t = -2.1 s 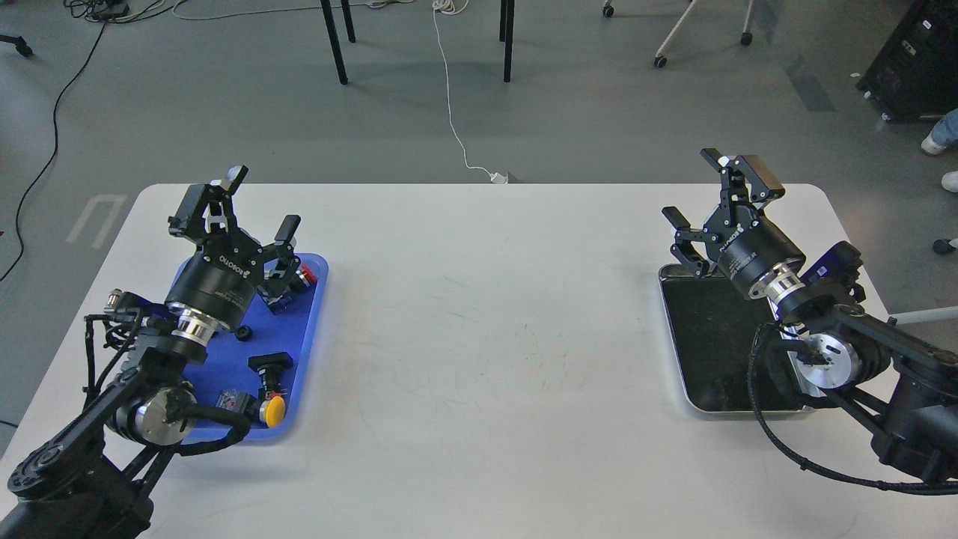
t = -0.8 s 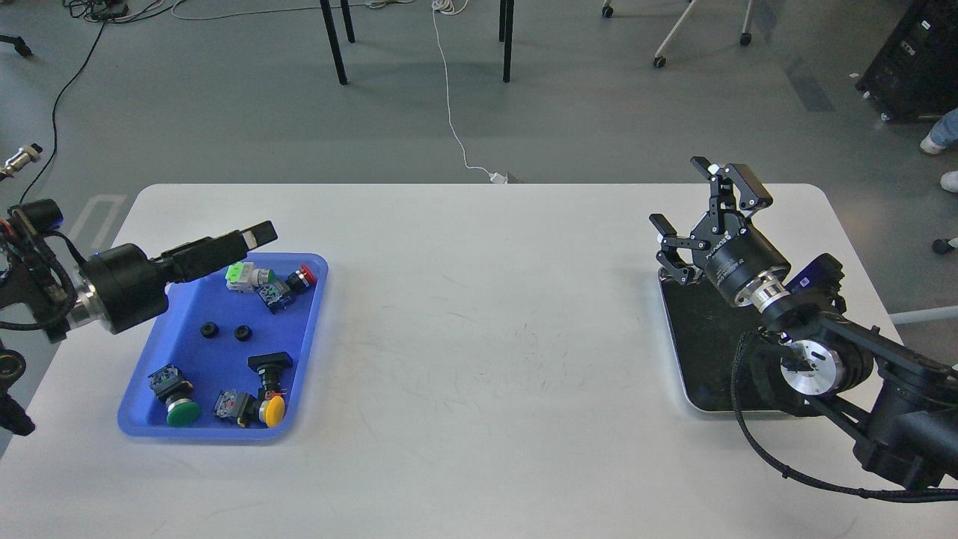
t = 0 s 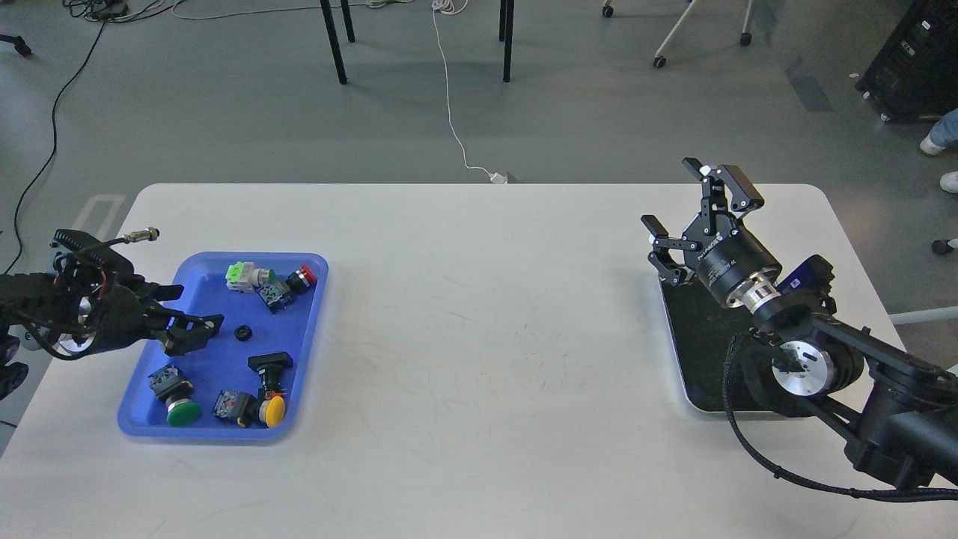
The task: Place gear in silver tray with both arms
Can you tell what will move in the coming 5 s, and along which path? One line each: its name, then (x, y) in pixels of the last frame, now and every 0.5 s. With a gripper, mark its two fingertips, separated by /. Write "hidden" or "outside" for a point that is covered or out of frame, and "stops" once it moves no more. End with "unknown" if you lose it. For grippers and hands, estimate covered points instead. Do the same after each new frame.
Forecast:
small black gear: (210, 329) (210, 329) (219, 317) (242, 275) (266, 233) (428, 275) (534, 323) (530, 338) (515, 355) hidden (512, 359)
robot's left gripper: (221, 320)/(183, 295) (229, 332)/(198, 311) (222, 334)/(210, 326) (205, 329)/(198, 325) (245, 233)/(238, 227) (444, 268)/(440, 259) (542, 323)/(538, 314) (534, 337)/(530, 328) (521, 361)/(515, 343) (571, 360)/(545, 311) (409, 201)/(389, 226)
robot's right gripper: (687, 161)/(647, 213) (689, 162)/(649, 214) (687, 163)/(648, 215) (689, 160)/(649, 212) (689, 159)/(649, 211) (707, 118)/(665, 174) outside/(596, 52) outside/(573, 69) (592, 23)/(575, 94) (616, 25)/(598, 95) (604, 200)/(628, 227)

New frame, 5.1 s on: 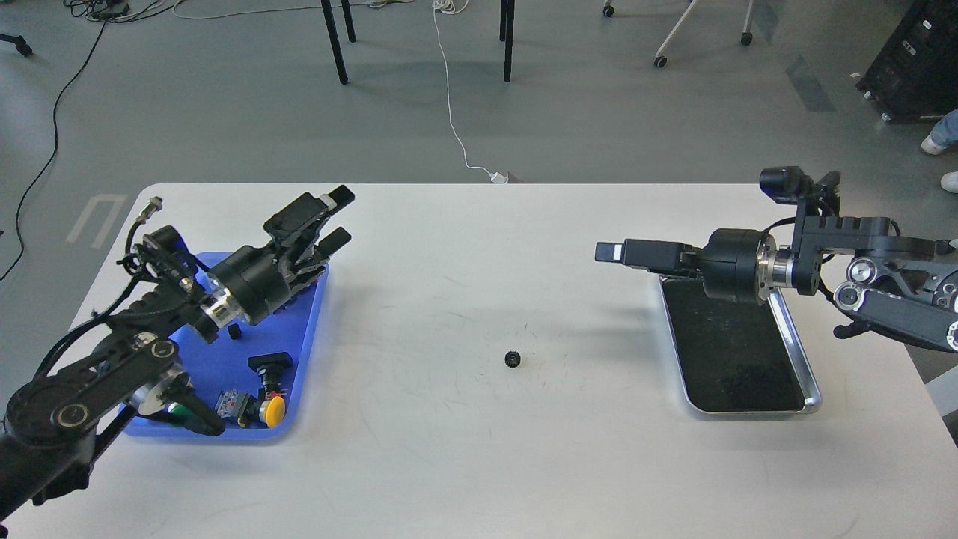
small black gear: (512, 359) (512, 359) (512, 359) (512, 359) (512, 359) (513, 358) (530, 341) (608, 304) (709, 294) (714, 301) (718, 308)
robot's left gripper: (352, 192)/(351, 230) (200, 182)/(241, 228) (173, 172)/(218, 217) (177, 171)/(222, 217) (178, 173)/(223, 219) (180, 175)/(224, 220) (181, 176)/(225, 221) (185, 176)/(229, 221) (192, 170)/(236, 216) (192, 169)/(237, 215) (229, 170)/(260, 216)
robot's right gripper: (598, 246)/(630, 257) (535, 340)/(565, 303) (500, 374)/(516, 332) (506, 375)/(519, 342) (509, 372)/(517, 351) (515, 369)/(518, 358) (513, 366)/(516, 359) (611, 300)/(615, 293) (727, 308)/(732, 301) (703, 325)/(734, 287) (655, 203)/(691, 213)

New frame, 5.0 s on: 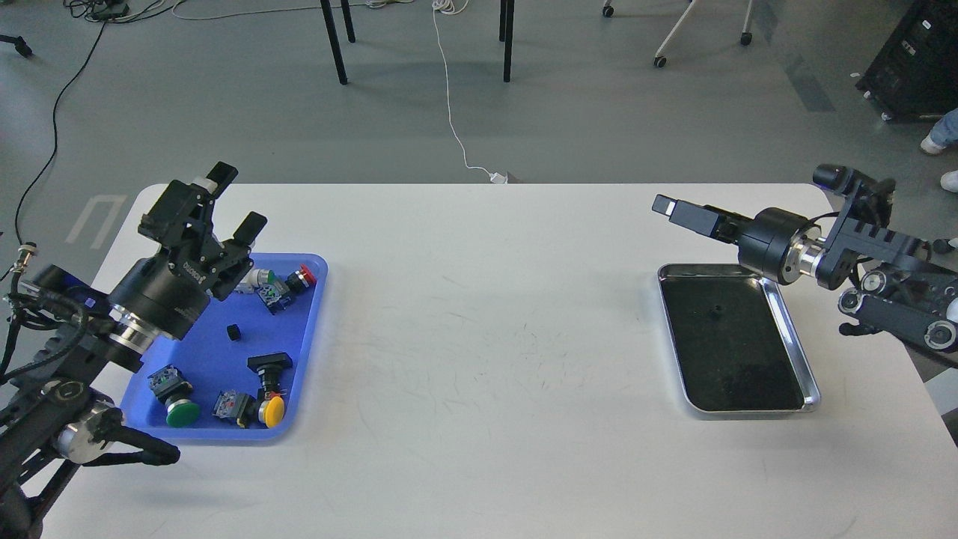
small black gear: (233, 331) hidden hidden (233, 331) (234, 331) (236, 330) (258, 306) (382, 249) (527, 308) (546, 341) (546, 359)
robot's left gripper: (233, 172)/(262, 217) (274, 294)/(233, 267) (260, 327)/(229, 290) (257, 337)/(232, 310) (253, 339)/(233, 317) (246, 337)/(238, 328) (254, 317)/(245, 307) (384, 242)/(378, 229) (583, 347)/(579, 332) (547, 343)/(542, 329) (540, 364)/(532, 340)
robot's right gripper: (654, 200)/(688, 214) (652, 190)/(652, 234) (650, 169)/(643, 215) (652, 173)/(643, 221) (652, 174)/(643, 221) (652, 174)/(643, 222) (652, 174)/(642, 221) (681, 88)/(654, 144) (686, 6)/(645, 72) (688, 20)/(648, 84) (681, 34)/(644, 96)

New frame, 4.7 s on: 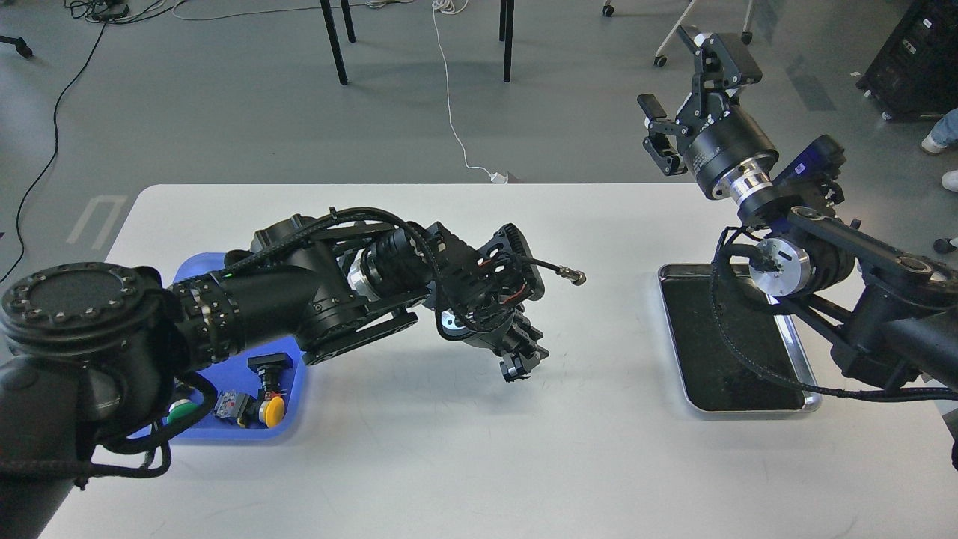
small black gear: (536, 352) (555, 365) (556, 363) (557, 360) (557, 359) hidden (557, 359) (557, 359) (555, 353) (642, 322) (709, 348)
robot's left gripper: (543, 357)/(537, 341) (539, 371)/(526, 335) (565, 379)/(543, 331) (487, 188)/(464, 215) (265, 142)/(297, 193) (194, 130)/(245, 182) (198, 133)/(248, 185) (197, 136)/(246, 188) (195, 140)/(245, 191) (202, 143)/(252, 194) (226, 141)/(275, 193)
robot's right gripper: (681, 30)/(644, 93) (682, 41)/(645, 102) (689, 39)/(651, 101) (654, 90)/(644, 144) (587, 274)/(623, 254) (546, 354)/(569, 307) (546, 379)/(560, 342) (555, 374)/(563, 352) (551, 371)/(554, 361) (622, 320)/(627, 312) (733, 368)/(741, 360)

